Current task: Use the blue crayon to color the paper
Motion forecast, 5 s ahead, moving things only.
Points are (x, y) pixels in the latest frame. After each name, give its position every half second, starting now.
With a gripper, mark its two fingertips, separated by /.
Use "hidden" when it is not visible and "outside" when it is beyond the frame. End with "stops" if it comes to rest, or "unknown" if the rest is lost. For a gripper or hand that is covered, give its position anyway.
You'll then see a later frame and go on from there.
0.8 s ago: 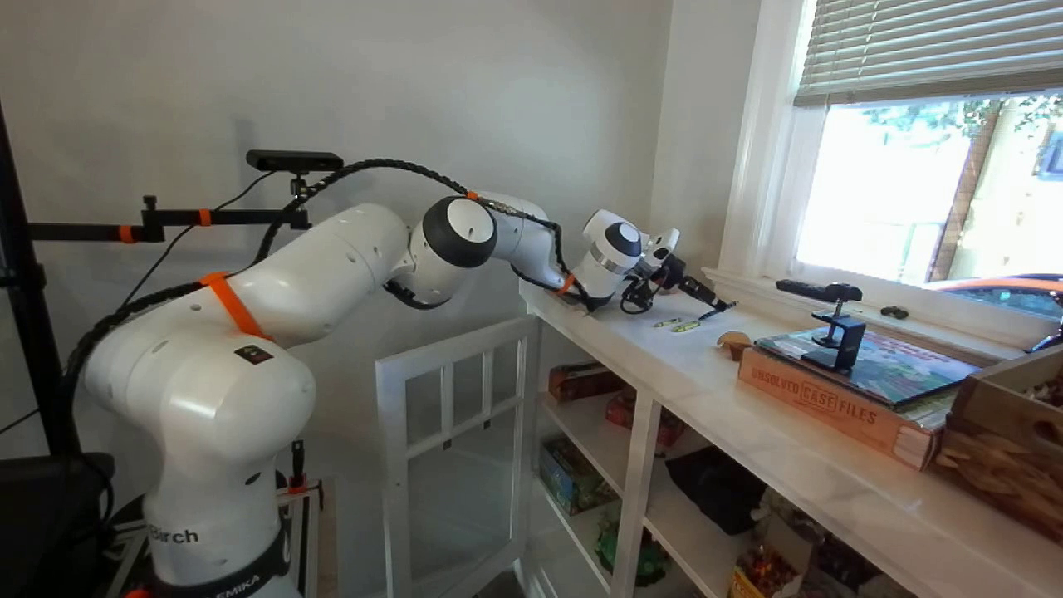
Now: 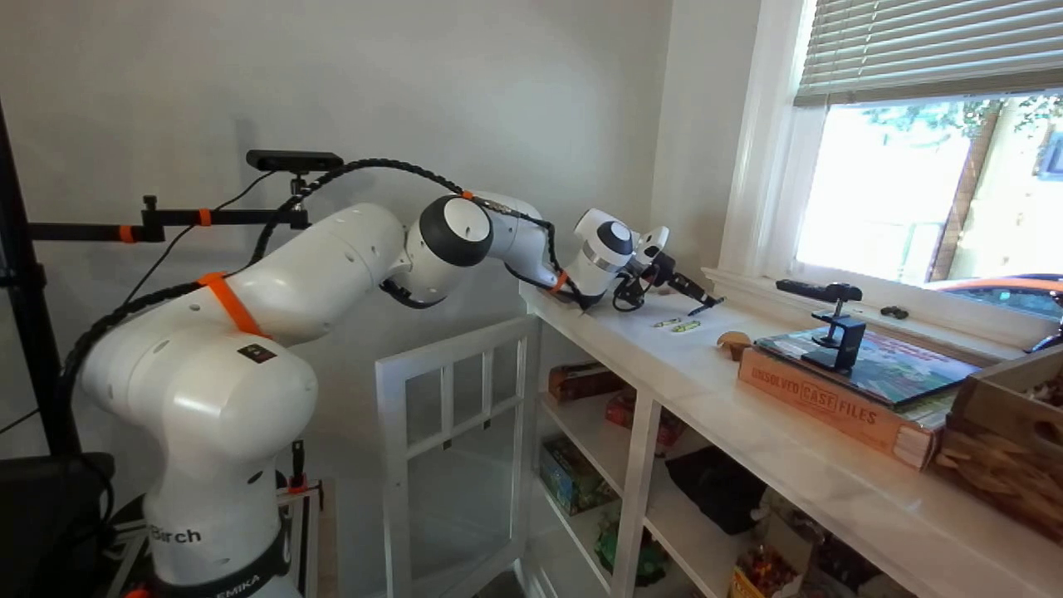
gripper: (714, 303)/(711, 302) (708, 301)/(705, 300) (715, 305)/(713, 304) (727, 311)/(724, 310) (721, 309)/(718, 308) (713, 306)/(711, 305) (704, 303)/(702, 303) (702, 303)/(700, 302) (705, 307)/(699, 304) (702, 309)/(695, 300) (698, 296)/(696, 285)

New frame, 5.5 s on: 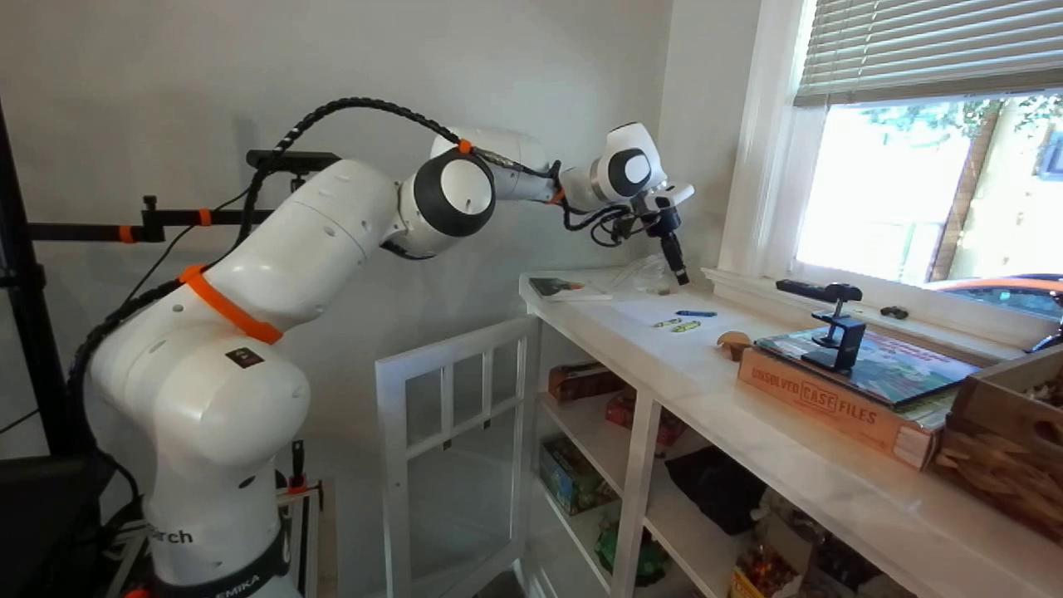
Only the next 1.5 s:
gripper: (687, 283)/(683, 270) (683, 278)/(676, 268) (677, 278)/(665, 267) (672, 279)/(659, 266)

